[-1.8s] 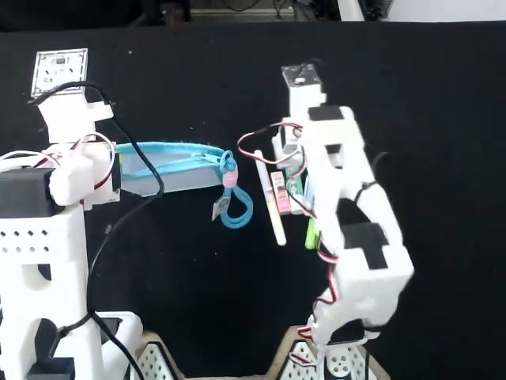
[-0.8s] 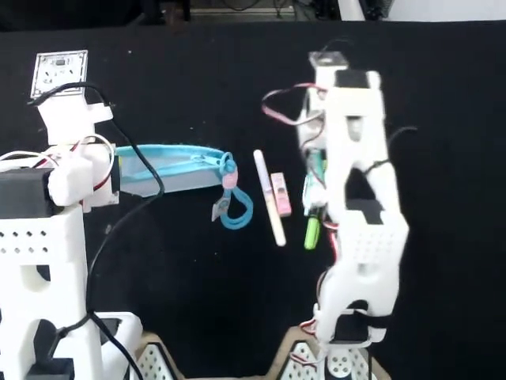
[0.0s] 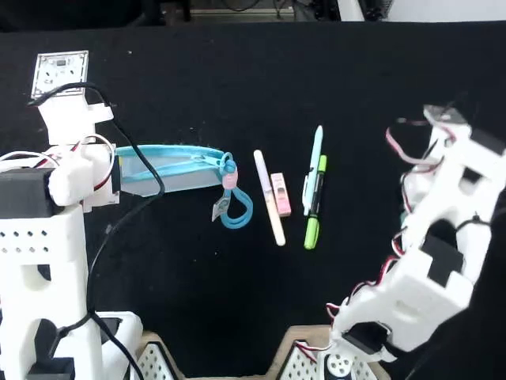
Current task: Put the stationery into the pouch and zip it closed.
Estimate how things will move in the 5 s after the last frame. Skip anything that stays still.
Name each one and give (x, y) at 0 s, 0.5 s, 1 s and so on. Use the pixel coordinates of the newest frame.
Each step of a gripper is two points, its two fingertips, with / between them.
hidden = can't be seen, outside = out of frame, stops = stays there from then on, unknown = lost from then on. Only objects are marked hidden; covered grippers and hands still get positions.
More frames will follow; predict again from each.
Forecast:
blue mesh zipper pouch: (169, 170) (169, 170) (169, 170) (169, 170) (169, 170) (178, 176) (187, 181) (187, 183) stops
green and white glue stick: (412, 220) (402, 240) (402, 237) (402, 227) (290, 201) (236, 186) (184, 170) (174, 170) (168, 181) (165, 186) (165, 186)
left gripper: (108, 175)/(108, 165) (108, 175)/(108, 165) (108, 175)/(108, 165) (108, 175)/(108, 165) (108, 175)/(108, 165) (118, 180)/(118, 170) (128, 185)/(128, 175) (130, 187)/(130, 177) stops
right gripper: (411, 199)/(427, 207) (403, 222)/(418, 230) (404, 218)/(419, 226) (395, 204)/(414, 211) (268, 192)/(294, 175) (214, 178)/(238, 159) (163, 164)/(184, 144) (162, 170)/(182, 146) (177, 193)/(197, 163) (250, 176)/(279, 160) (290, 170)/(319, 167)

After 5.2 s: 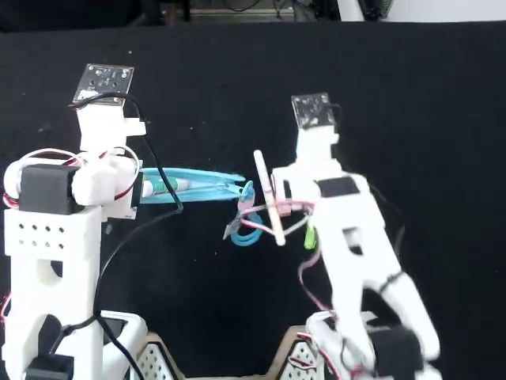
pink eraser: (281, 194) (306, 196) (332, 198) (357, 199) (398, 240) (395, 246) (395, 247) (393, 244) (385, 227) (336, 203) (247, 181)
right gripper: (286, 179)/(313, 175) (307, 180)/(331, 177) (328, 182)/(348, 180) (349, 184)/(366, 182) (397, 222)/(412, 228) (396, 228)/(411, 234) (395, 231)/(410, 239) (393, 229)/(408, 236) (379, 210)/(398, 214) (322, 189)/(345, 184) (229, 174)/(250, 158)

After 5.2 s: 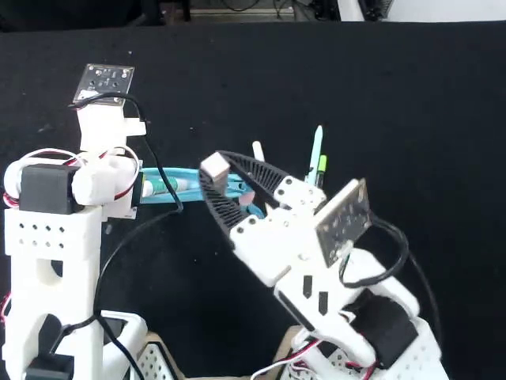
pink eraser: (217, 176) (176, 180) (179, 186) (185, 187) stops
light blue pen: (313, 171) (313, 171) (313, 171) (313, 171) (313, 171) (313, 171) (313, 171) (313, 171) (316, 162) (319, 158) (318, 164)
right gripper: (200, 170)/(219, 152) (159, 181)/(175, 161) (165, 196)/(181, 167) (212, 176)/(233, 145) (282, 130)/(308, 123) (312, 146)/(340, 148) (314, 140)/(334, 142) (312, 137)/(324, 139) (320, 127)/(332, 129) (321, 111)/(334, 114) (316, 106)/(332, 107)

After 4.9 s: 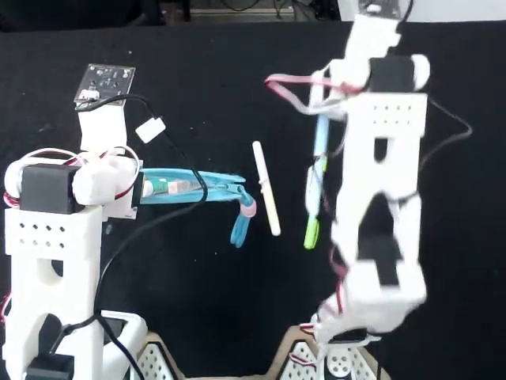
light blue pen: (319, 161) (314, 179) (278, 209) (214, 167) (211, 161) (214, 154) (219, 149) (206, 144) (192, 177) (171, 197) (170, 195)
right gripper: (318, 104)/(332, 106) (311, 115)/(330, 112) (281, 171)/(307, 157) (208, 127)/(227, 113) (211, 129)/(230, 116) (214, 120)/(234, 108) (222, 112)/(240, 101) (204, 105)/(223, 95) (198, 172)/(214, 156) (170, 213)/(183, 194) (196, 204)/(211, 187)

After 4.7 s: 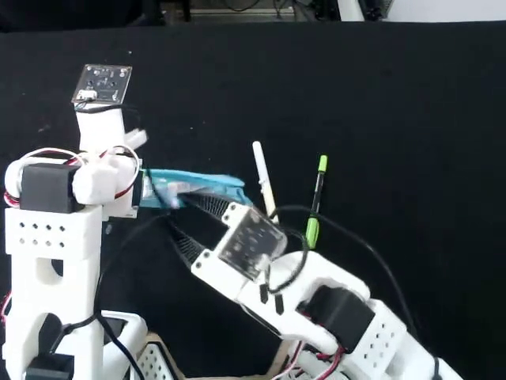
light blue pen: (168, 196) (171, 194) (174, 192) stops
green and black highlighter: (316, 203) (316, 203) (316, 203) (316, 203) (316, 203) (314, 193) (313, 183) (304, 186) (278, 191) (242, 182) (203, 169)
right gripper: (165, 217)/(177, 196) (217, 195)/(234, 182) (268, 174)/(290, 168) (313, 161)/(336, 163) (316, 161)/(332, 163) (316, 152)/(329, 154) (316, 138)/(329, 141) (300, 125)/(315, 125) (285, 152)/(302, 143) (254, 156)/(271, 143) (210, 148)/(227, 133)

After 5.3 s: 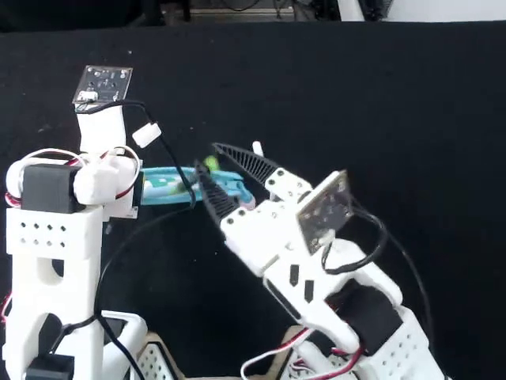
green and black highlighter: (192, 177) (185, 188) (184, 190) (183, 195) (176, 198) (169, 202) (176, 193) (179, 189) stops
pale pastel pen: (266, 188) (266, 188) (266, 188) (266, 188) (266, 188) (266, 188) (266, 188) (266, 188) (266, 188) (266, 188) (286, 189)
right gripper: (196, 162)/(213, 144) (190, 171)/(215, 143) (184, 187)/(203, 170) (186, 194)/(195, 184) (177, 204)/(185, 191) (168, 214)/(174, 198) (198, 200)/(216, 170) (266, 153)/(293, 143) (262, 150)/(287, 144) (255, 162)/(272, 158) (273, 164)/(286, 160)

